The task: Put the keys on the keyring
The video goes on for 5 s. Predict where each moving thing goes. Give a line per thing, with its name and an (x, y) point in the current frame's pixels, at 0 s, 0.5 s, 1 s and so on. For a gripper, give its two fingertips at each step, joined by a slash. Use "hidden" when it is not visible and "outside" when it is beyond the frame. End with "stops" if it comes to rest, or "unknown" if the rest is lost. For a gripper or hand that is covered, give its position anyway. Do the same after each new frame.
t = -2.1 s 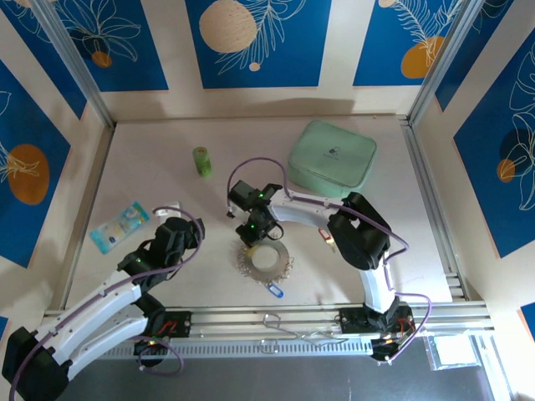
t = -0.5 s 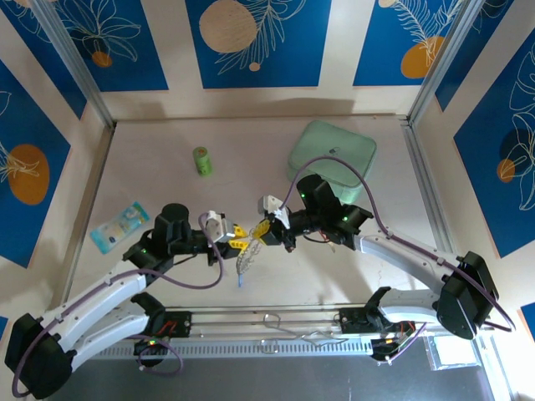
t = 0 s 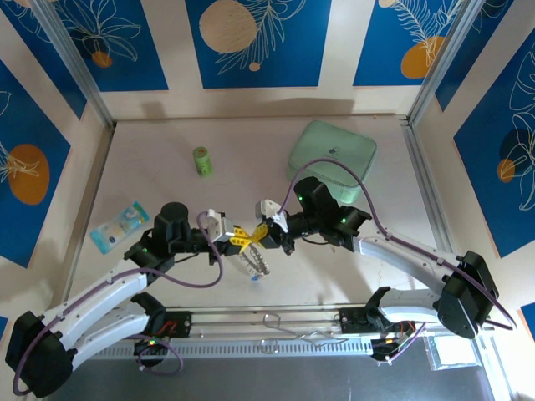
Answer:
metal keyring disc with blue tag: (252, 258) (254, 252) (239, 231) (228, 230) (217, 229) (217, 232) (224, 236) (228, 241) (231, 245) (236, 247) (248, 244)
robot's left gripper: (249, 237)/(249, 241) (247, 233)/(247, 233) (231, 215)/(231, 215) (215, 207)/(215, 207) (211, 208)/(212, 208) (217, 219)/(217, 219) (223, 224)/(223, 224) (224, 226)/(225, 225) (224, 226)/(224, 226) (203, 210)/(216, 200) (221, 205)/(230, 215)
robot's right gripper: (253, 240)/(253, 239) (252, 242)/(252, 231) (253, 232)/(257, 217) (238, 247)/(240, 234) (216, 246)/(218, 234) (228, 247)/(230, 236) (238, 239)/(241, 229) (230, 232)/(233, 224) (228, 226)/(229, 225) (236, 231)/(236, 230) (251, 228)/(251, 227)

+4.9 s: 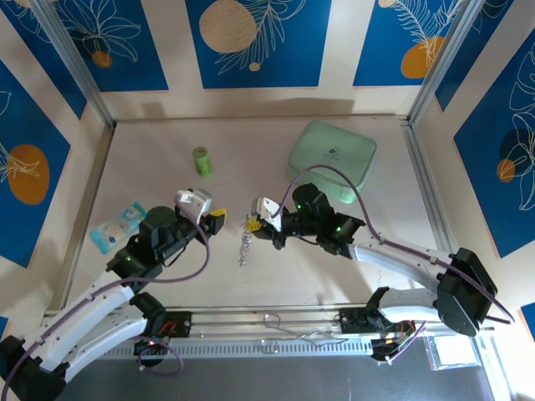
metal keyring disc with blue tag: (246, 241) (255, 252) (257, 256) (260, 259) (258, 256) (258, 255) (262, 257) (256, 258) (254, 259) stops
robot's left gripper: (212, 201)/(223, 209) (244, 232)/(247, 244) (250, 239)/(251, 246) (251, 245)/(251, 246) (252, 244)/(252, 244) (253, 243)/(253, 243) (253, 244)/(253, 244) (253, 242)/(253, 246) (253, 241)/(253, 248) (248, 243)/(249, 252) (249, 245)/(250, 252)
robot's right gripper: (248, 227)/(248, 226) (255, 236)/(255, 236) (254, 242)/(254, 242) (251, 244)/(251, 243) (262, 242)/(262, 230) (258, 244)/(258, 236) (254, 243)/(254, 241) (257, 245)/(257, 244) (257, 245)/(257, 245) stops

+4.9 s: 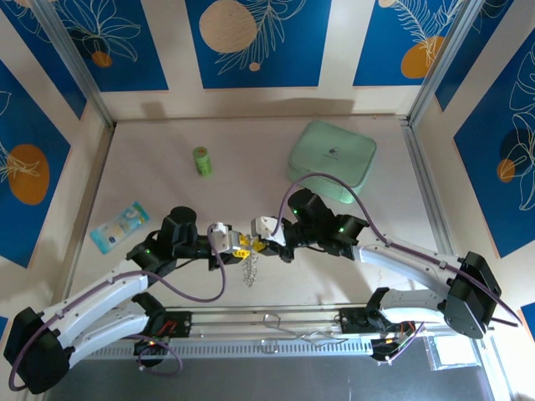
metal keyring disc with blue tag: (251, 261) (251, 261) (251, 254) stops
robot's left gripper: (249, 245)/(249, 252) (250, 248)/(250, 249) (249, 241)/(249, 242) stops
robot's right gripper: (254, 247)/(254, 246) (253, 248)/(253, 247) (263, 238)/(265, 226) (279, 230)/(285, 220) (314, 226)/(326, 225) (321, 227)/(334, 229) (317, 230)/(332, 231) (321, 234)/(333, 234) (323, 238)/(333, 237) (328, 238)/(330, 238) (315, 236)/(316, 236)

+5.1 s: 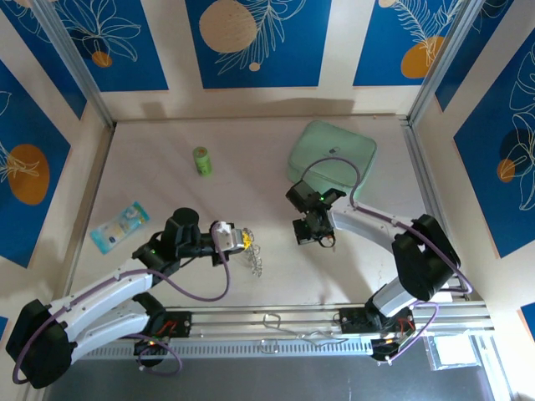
key with red tag: (329, 239) (329, 239) (329, 239) (329, 239) (329, 239) (331, 238) (332, 237) hidden (304, 243) stops
robot's right gripper: (309, 237)/(310, 236) (297, 248)/(298, 248) (297, 251)/(298, 251) (313, 237)/(323, 235) (325, 234)/(335, 234) (328, 236)/(336, 236) (332, 236)/(333, 236) (312, 239)/(312, 239) (302, 244)/(302, 244) stops

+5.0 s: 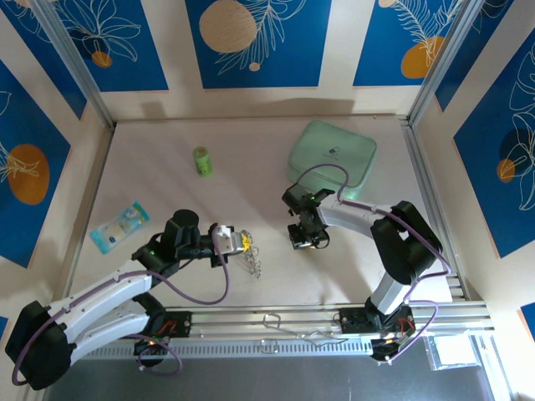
key with red tag: (305, 245) (305, 245) (305, 245) (304, 245) (304, 245) (304, 243) (291, 238) (277, 245) (261, 249) (255, 250) (254, 249)
robot's right gripper: (300, 246)/(306, 244) (299, 246)/(305, 245) (301, 247)/(306, 246) (302, 247)/(304, 246) (303, 247)/(303, 247) (302, 245)/(303, 245) (293, 229)/(294, 229) (276, 242)/(277, 241) (263, 244)/(263, 243) (259, 245)/(259, 245) (258, 246)/(258, 245)

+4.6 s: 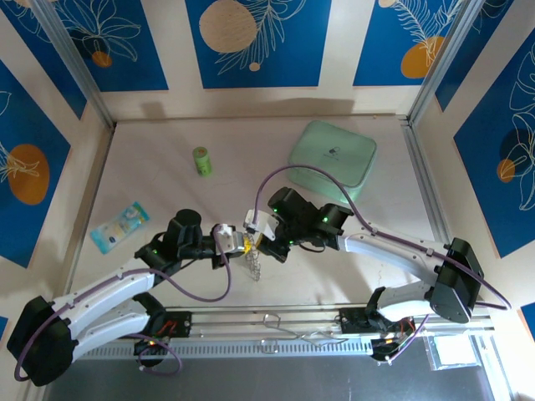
metal keyring disc with blue tag: (252, 256) (252, 256) (252, 255) (253, 252) (255, 248) (262, 245) (261, 242) (261, 241) (262, 243) stops
key with red tag: (255, 250) (254, 249) (254, 249) (258, 247) (259, 244) (265, 241) (264, 239) stops
robot's left gripper: (250, 246)/(250, 246) (250, 246)/(250, 246) (250, 244)/(250, 245) (250, 242)/(250, 242) (253, 235)/(253, 236) (259, 231)/(259, 231) (258, 227)/(258, 227) (257, 225)/(258, 225) (258, 227)/(258, 228) stops
robot's right gripper: (259, 246)/(259, 245) (257, 245)/(257, 245) (259, 241)/(259, 241) (258, 241)/(259, 240) (263, 238)/(269, 229) (276, 231)/(282, 217) (276, 232)/(282, 218) (273, 243)/(275, 230) (269, 235)/(271, 223) (267, 233)/(268, 227) (268, 235)/(269, 227)

